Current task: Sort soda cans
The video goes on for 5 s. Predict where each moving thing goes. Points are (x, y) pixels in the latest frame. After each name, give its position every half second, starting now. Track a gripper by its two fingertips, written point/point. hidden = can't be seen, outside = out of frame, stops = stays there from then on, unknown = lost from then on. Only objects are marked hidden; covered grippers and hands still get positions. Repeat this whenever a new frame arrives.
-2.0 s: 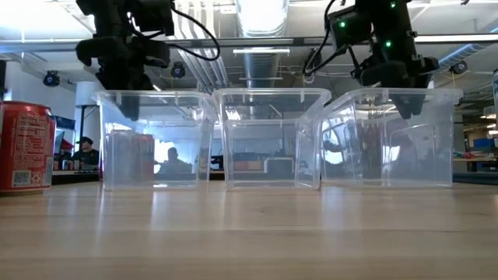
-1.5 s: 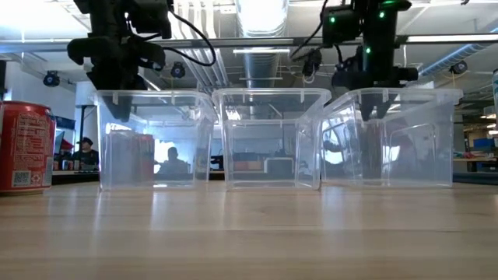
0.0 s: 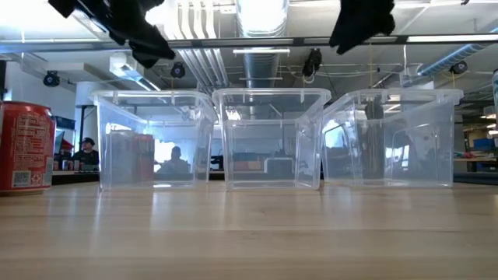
left gripper: (148, 68)/(174, 57) (120, 40)/(140, 28) (52, 18)/(84, 18) (51, 12)/(81, 11) (48, 12)/(74, 12) (50, 12)/(74, 13) (201, 20)/(210, 18) outside outside (239, 4)/(245, 3) outside
right gripper: (331, 47)/(339, 54) (387, 12)/(402, 5) (435, 34)/(465, 11) (412, 44)/(447, 13) (405, 42)/(432, 7) (426, 23)/(451, 0) outside outside outside outside outside

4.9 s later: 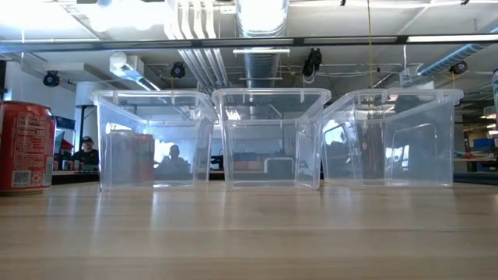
silver soda can: hidden (368, 22) (373, 77) (371, 100) (367, 123) (368, 138) (371, 145) (372, 148) (373, 151) stops
left gripper: outside (195, 4)/(205, 4) outside outside (206, 31)/(210, 18) (211, 30)/(215, 17) stops
right gripper: outside (366, 12)/(372, 19) (370, 68)/(375, 71) (365, 92)/(372, 95) (359, 114)/(371, 114) (361, 126)/(371, 123) (364, 131)/(371, 128) (364, 135)/(372, 132) (344, 124)/(366, 124) (348, 98)/(374, 100) (369, 103)/(392, 102)

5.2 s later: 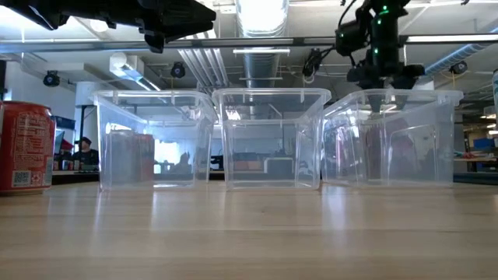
left gripper: (212, 28)/(216, 15) (214, 21)/(217, 8) (214, 16)/(216, 3) (214, 16)/(216, 4) (214, 16)/(216, 4) (214, 13)/(216, 2) (212, 9)/(210, 0) (155, 27)/(160, 13) (103, 46)/(117, 32) (95, 66)/(121, 57) (102, 102)/(130, 99)
right gripper: (376, 114)/(400, 111) (381, 121)/(405, 112) (391, 125)/(412, 111) (393, 124)/(415, 110) (388, 121)/(412, 111) (385, 120)/(409, 111) (383, 113)/(405, 111) (349, 66)/(366, 73) (326, 46)/(338, 59) (327, 55)/(337, 67) (331, 58)/(340, 69)

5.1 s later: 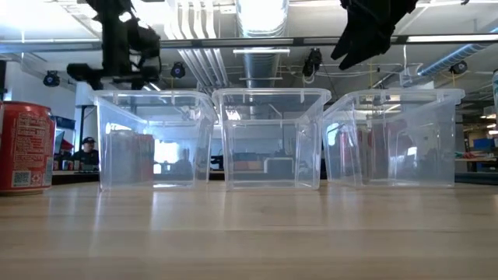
left gripper: (103, 109)/(132, 107) (105, 122)/(136, 118) (107, 119)/(137, 116) (109, 118)/(139, 118) (107, 125)/(138, 127) (107, 126)/(138, 128) (105, 133)/(138, 134) (102, 141)/(135, 141) (99, 143)/(131, 143) stops
right gripper: (332, 59)/(341, 69) (336, 63)/(342, 71) (338, 64)/(343, 72) (340, 65)/(345, 74) (348, 72)/(352, 79) (348, 72)/(353, 79) (350, 73)/(354, 80) (351, 74)/(356, 81) (354, 76)/(360, 83) (357, 77)/(364, 85) (358, 78)/(365, 86)

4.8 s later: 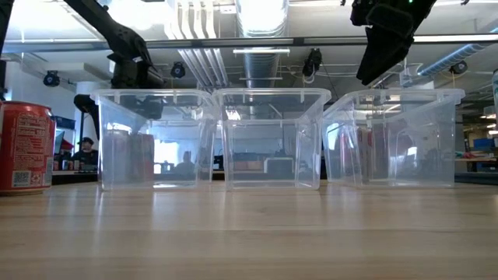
silver soda can with red logo: (116, 157) (116, 157) (116, 157) (116, 157) (116, 157) (113, 152) (106, 135) (89, 117) (106, 70) (155, 42) (211, 20)
left gripper: (100, 145)/(130, 143) (100, 145)/(130, 143) (100, 145)/(129, 143) (101, 145)/(129, 143) (101, 145)/(128, 143) (100, 140)/(127, 138) (95, 123)/(120, 121) (82, 103)/(106, 104) (91, 62)/(113, 59) (139, 42)/(155, 31) (196, 27)/(204, 10)
right gripper: (357, 78)/(364, 86) (360, 79)/(367, 87) (363, 80)/(370, 88) (363, 79)/(370, 89) (362, 77)/(369, 86) (357, 65)/(365, 77) (347, 64)/(356, 77) (311, 73)/(319, 82) (292, 46)/(303, 55) outside outside

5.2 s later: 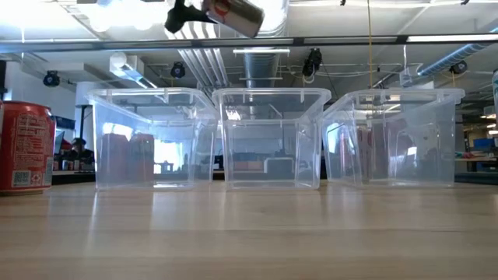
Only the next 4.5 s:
silver soda can with red logo: (233, 12) (240, 9) (247, 7) (252, 5) (252, 5) (260, 6) (302, 15) (323, 28) (329, 27) (329, 26)
left gripper: (219, 22)/(224, 2) (225, 19)/(230, 1) (231, 16)/(236, 0) (236, 14)/(241, 0) (236, 16)/(242, 0) (225, 19)/(230, 1) (175, 39)/(187, 19) (164, 84)/(176, 81) (152, 110)/(165, 111) (143, 119)/(154, 121)
right gripper: outside outside outside (254, 0)/(261, 12) (255, 0)/(262, 14) (257, 1)/(261, 13) (280, 11)/(274, 22) (302, 27)/(296, 39) (306, 27)/(301, 39) (306, 26)/(301, 37)

